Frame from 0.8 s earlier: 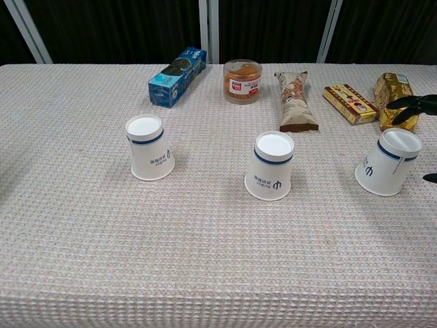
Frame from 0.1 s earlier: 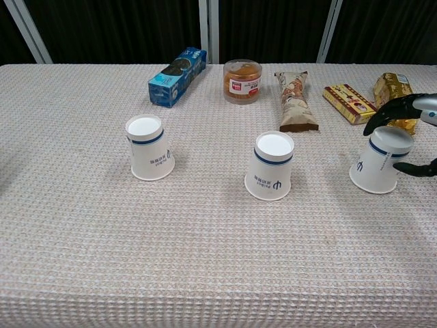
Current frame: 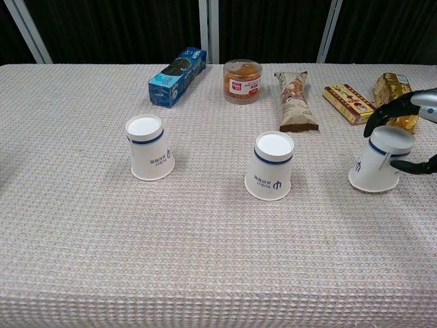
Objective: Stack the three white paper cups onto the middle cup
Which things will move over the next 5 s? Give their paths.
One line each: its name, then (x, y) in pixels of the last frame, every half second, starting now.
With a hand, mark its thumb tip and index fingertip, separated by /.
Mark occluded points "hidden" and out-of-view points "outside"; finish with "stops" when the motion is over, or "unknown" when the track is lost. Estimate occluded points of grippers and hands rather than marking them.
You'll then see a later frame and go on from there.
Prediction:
white paper cup with blue stripe: (381, 160) (322, 95) (284, 118) (272, 151) (271, 159) stops
white paper cup with blue stripe: (150, 148) (150, 148) (150, 148) (150, 148) (150, 148) (150, 148) (150, 148) (151, 148) (171, 105) (248, 90) (263, 103)
left robot hand: outside outside outside outside (0, 116)/(35, 66) (68, 148)/(104, 94) (112, 158)/(139, 115) (135, 149)/(150, 118) (150, 107)/(166, 65) (224, 89)/(244, 43) (245, 102)/(266, 59)
right robot hand: (391, 163)/(365, 136) (336, 98)/(305, 66) (295, 121)/(263, 92) (296, 154)/(244, 108) (391, 105)/(350, 33) outside outside outside outside outside outside

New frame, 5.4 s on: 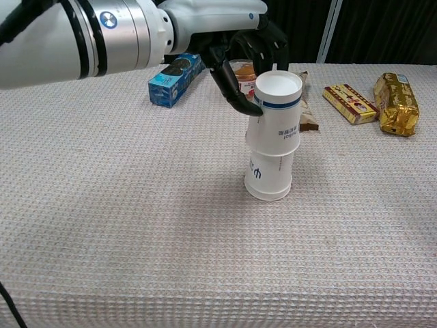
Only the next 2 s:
white paper cup with blue stripe: (271, 159) (264, 159) (263, 167) stops
white paper cup with blue stripe: (275, 114) (264, 148) (263, 164) stops
left robot hand: (262, 113)/(283, 72) (251, 146)/(272, 112) (192, 125)/(220, 78) (111, 66)/(140, 0) outside

